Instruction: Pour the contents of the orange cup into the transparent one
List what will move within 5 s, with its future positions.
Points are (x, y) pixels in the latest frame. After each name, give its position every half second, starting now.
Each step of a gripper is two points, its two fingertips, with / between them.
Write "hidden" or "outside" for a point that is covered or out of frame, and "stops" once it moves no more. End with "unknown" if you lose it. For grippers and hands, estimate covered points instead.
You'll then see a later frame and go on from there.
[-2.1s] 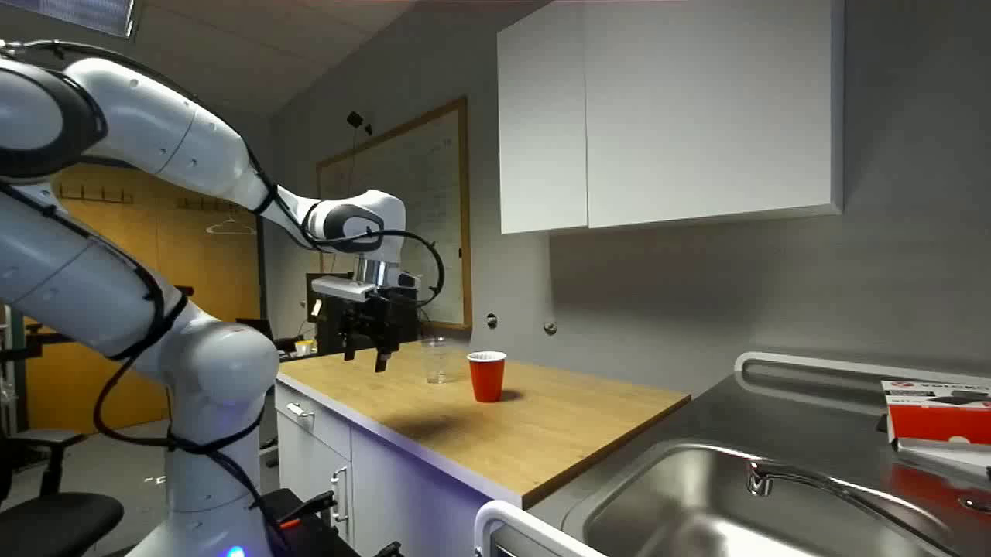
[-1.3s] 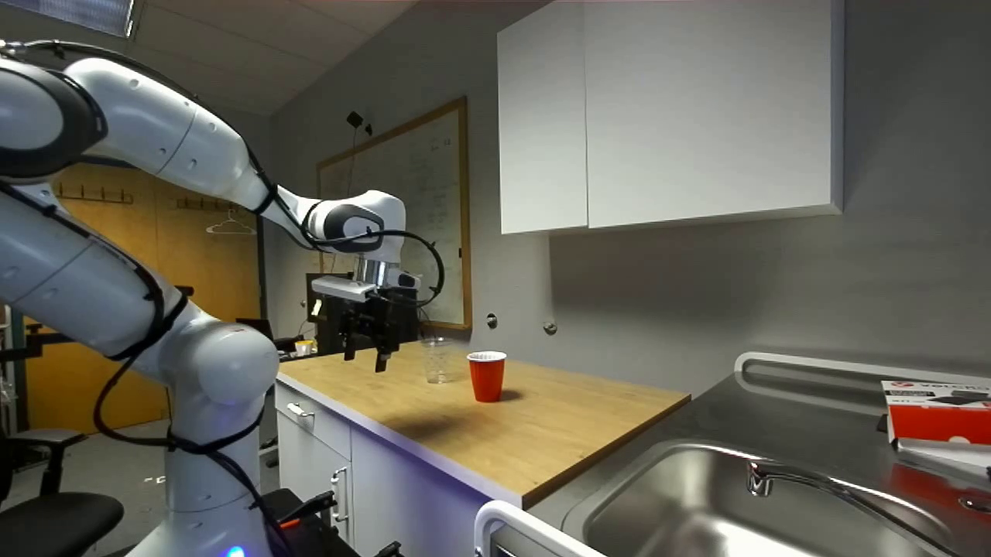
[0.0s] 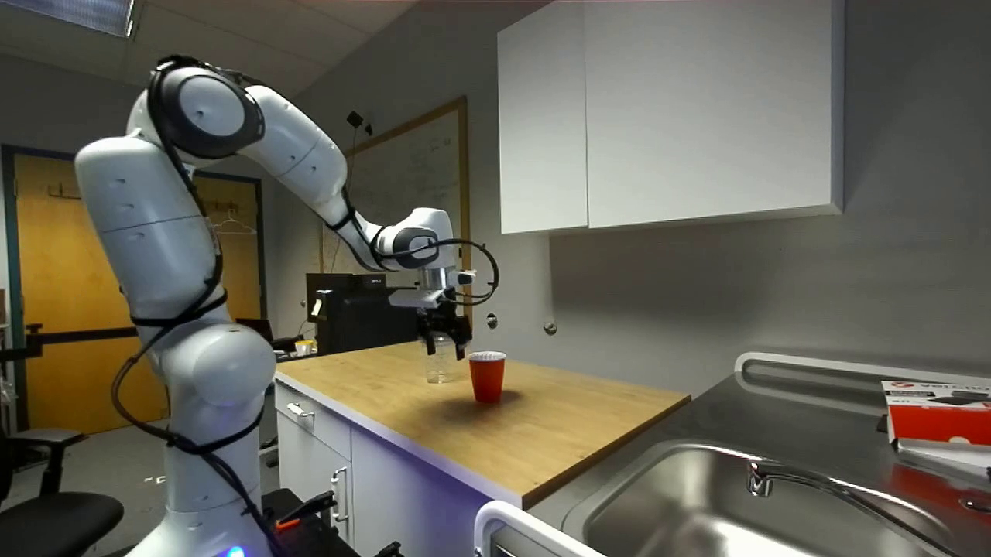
orange plastic cup: (486, 376) (486, 376) (487, 377) (487, 378) (486, 379) (478, 376) (461, 368) (456, 354) (458, 339) (461, 332) (466, 331)
gripper: (460, 358)/(432, 354) (494, 347)/(467, 346) (515, 349)/(489, 347) (515, 380)/(495, 377) (504, 385)/(499, 384) (490, 374)/(488, 374) (466, 350)/(464, 351) (467, 338)/(465, 339) (469, 322)/(467, 323) (466, 309)/(464, 311) (471, 312)/(470, 314)

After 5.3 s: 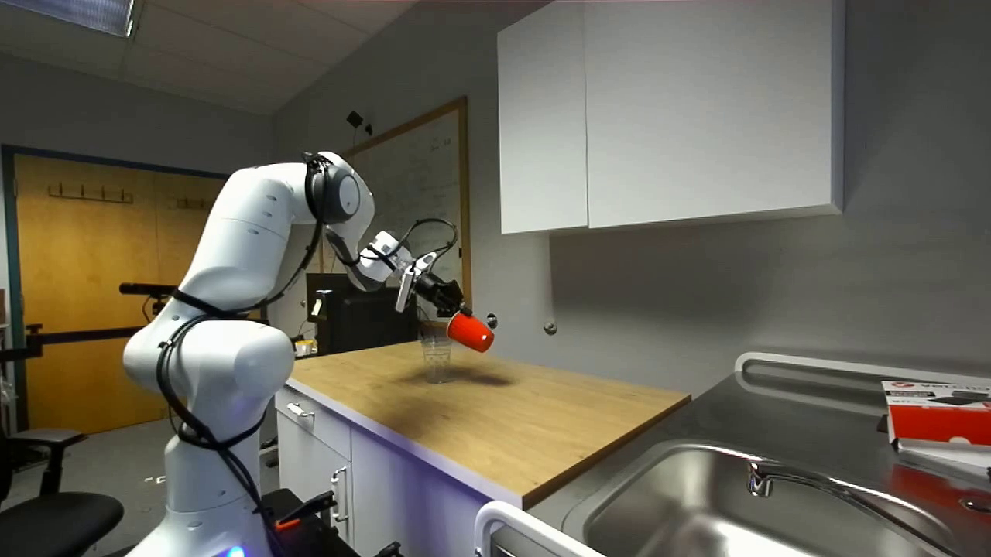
orange plastic cup: (469, 331) (465, 324) (460, 317) (457, 314) (455, 313) (453, 313) (450, 310) (448, 305) (446, 300) (438, 301) (438, 300)
gripper: (470, 312)/(469, 314) (465, 303)/(465, 306) (457, 295)/(457, 297) (449, 298)/(449, 300) (444, 297)/(445, 299) (443, 295)/(444, 297) (438, 295)/(439, 297) (435, 289)/(436, 291) (432, 285)/(433, 287) (423, 287)/(425, 289) (424, 286)/(425, 288)

